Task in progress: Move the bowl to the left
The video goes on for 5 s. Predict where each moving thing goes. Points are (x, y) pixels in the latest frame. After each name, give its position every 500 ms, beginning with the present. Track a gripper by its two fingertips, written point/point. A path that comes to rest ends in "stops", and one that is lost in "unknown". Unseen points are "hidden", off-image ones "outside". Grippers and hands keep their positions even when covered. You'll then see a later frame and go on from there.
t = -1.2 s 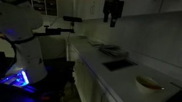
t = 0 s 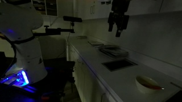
white bowl: (148, 85) (148, 85) (148, 85) (148, 85) (148, 85) (150, 84) (147, 81) (137, 78) (130, 79) (127, 80) (127, 80)
gripper: (118, 37)/(110, 32) (130, 55)/(121, 49) (138, 70)/(127, 64) (143, 76)/(132, 70) (140, 79)/(136, 76) (141, 79)/(139, 78) (140, 76)/(138, 75) (131, 73)/(130, 72) (123, 74)/(122, 73) (123, 75)/(121, 73) (126, 69)/(121, 65)

